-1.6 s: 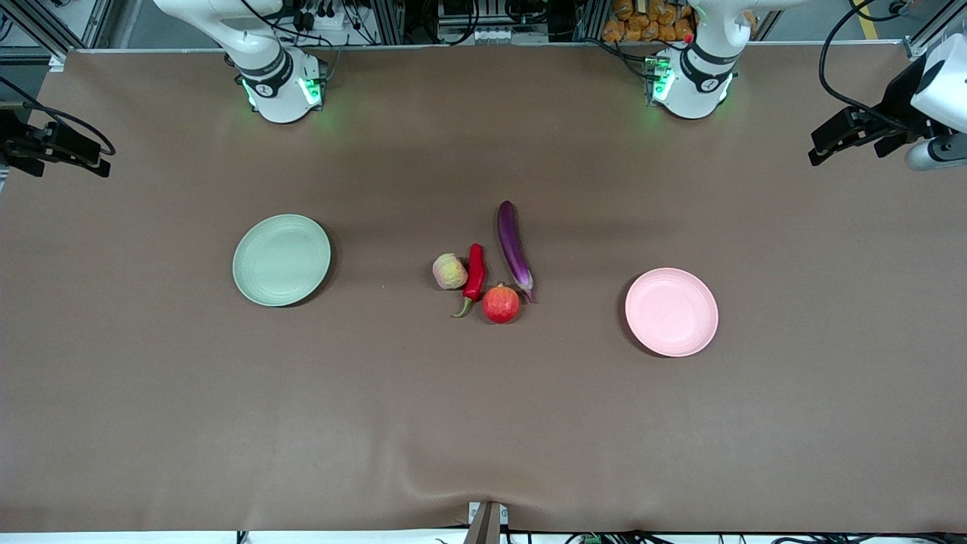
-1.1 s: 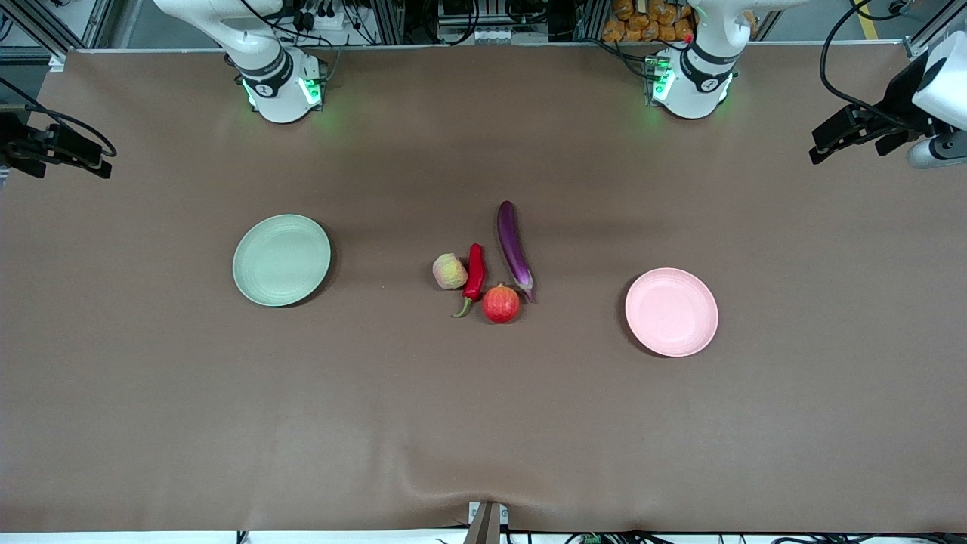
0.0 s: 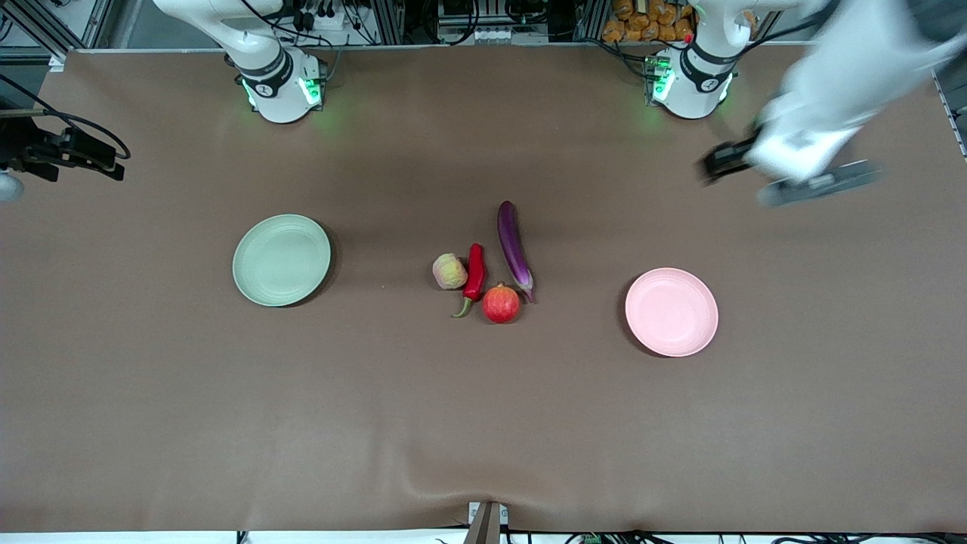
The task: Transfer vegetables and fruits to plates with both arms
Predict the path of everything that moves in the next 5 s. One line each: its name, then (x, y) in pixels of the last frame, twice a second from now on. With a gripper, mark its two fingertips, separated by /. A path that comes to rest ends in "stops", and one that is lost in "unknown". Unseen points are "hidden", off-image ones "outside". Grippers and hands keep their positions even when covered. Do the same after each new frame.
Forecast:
purple eggplant: (514, 249) (514, 249) (514, 249) (517, 252) (561, 265) (669, 287) (674, 297) (680, 306) (684, 315) stops
red pomegranate: (502, 304) (502, 304) (502, 304) (502, 304) (502, 304) (502, 304) (502, 304) (502, 304) (495, 305) (452, 314) (408, 322)
robot's left gripper: (713, 181)/(769, 167) (549, 241)/(592, 225) (499, 256)/(534, 240) (500, 261)/(525, 250) (548, 275)/(563, 269) (675, 308)/(690, 303) (711, 329)/(725, 324) (695, 329)/(710, 324) (673, 328)/(699, 319) (640, 326)/(678, 311) (581, 304)/(619, 289)
robot's right gripper: (60, 176)/(121, 175) (66, 181)/(126, 179) (88, 190)/(145, 187) (150, 213)/(200, 212) (236, 249)/(277, 256) (358, 280)/(398, 291) (452, 288)/(489, 303) (482, 295)/(519, 305) (484, 297)/(522, 304) (487, 305)/(519, 311) (418, 311)/(454, 320)

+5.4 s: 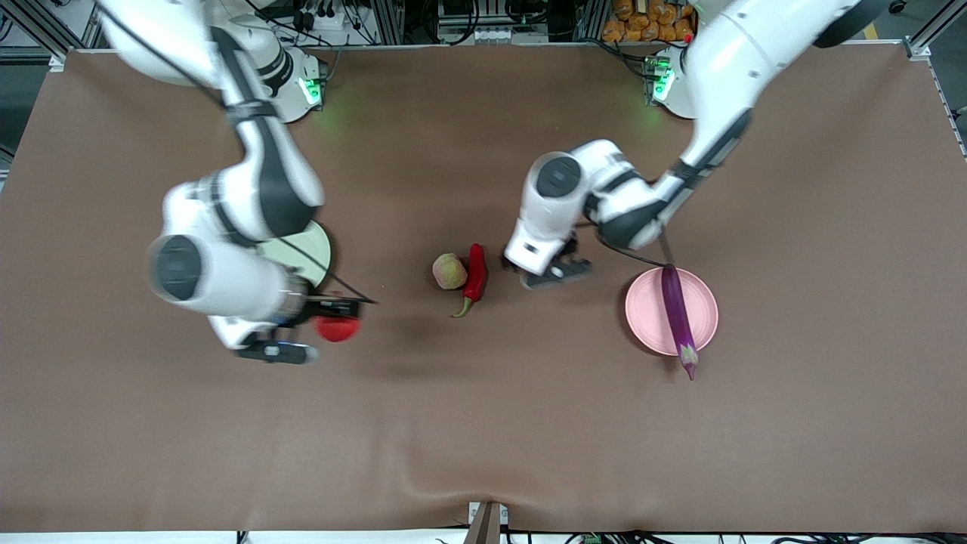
red chili pepper: (474, 277) (474, 277) (503, 289) (570, 317) (638, 346) (664, 342) (656, 335) stops
red pomegranate: (337, 322) (242, 301) (222, 287) (238, 279) (254, 270) hidden (251, 269) stops
robot's left gripper: (515, 268)/(554, 259) (470, 249)/(507, 249) (471, 257)/(497, 258) (514, 295)/(526, 293) (615, 326)/(627, 321) (653, 321)/(667, 316) (634, 316)/(674, 302) (720, 307)/(769, 296) (805, 262)/(863, 254) (803, 240)/(866, 232) (814, 229)/(877, 221)
robot's right gripper: (317, 311)/(354, 314) (221, 296)/(253, 291) (208, 275)/(235, 271) (231, 267)/(259, 262) (240, 270)/(270, 263) (341, 270)/(376, 267) (438, 249)/(475, 253) (423, 260)/(462, 262) (423, 272)/(463, 268) (432, 286)/(470, 279) (435, 281)/(472, 273)

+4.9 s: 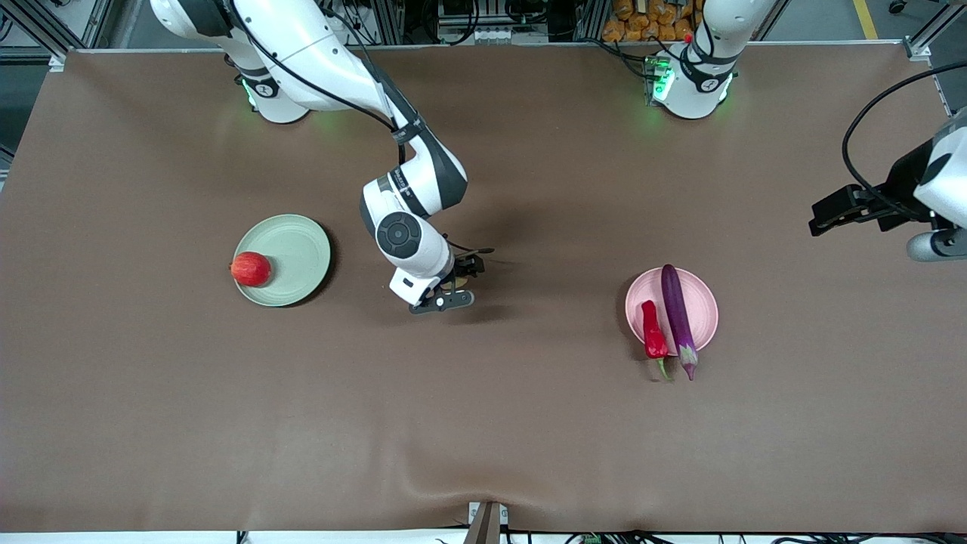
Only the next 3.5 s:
yellow-pink peach: (449, 270) (449, 270) (367, 282) (289, 274) (284, 281) (292, 280) stops
robot's left gripper: (812, 232)/(875, 226) (824, 208)/(889, 195) (836, 186)/(900, 178) (807, 159)/(871, 155) (807, 157)/(871, 152) (809, 159)/(872, 154) (811, 159)/(875, 154) (821, 154)/(885, 148)
robot's right gripper: (436, 281)/(473, 274) (438, 281)/(466, 275) (364, 294)/(393, 289) (270, 281)/(296, 276) (264, 284)/(297, 277) (182, 289)/(220, 278) (85, 221)/(137, 216) (39, 178)/(101, 179)

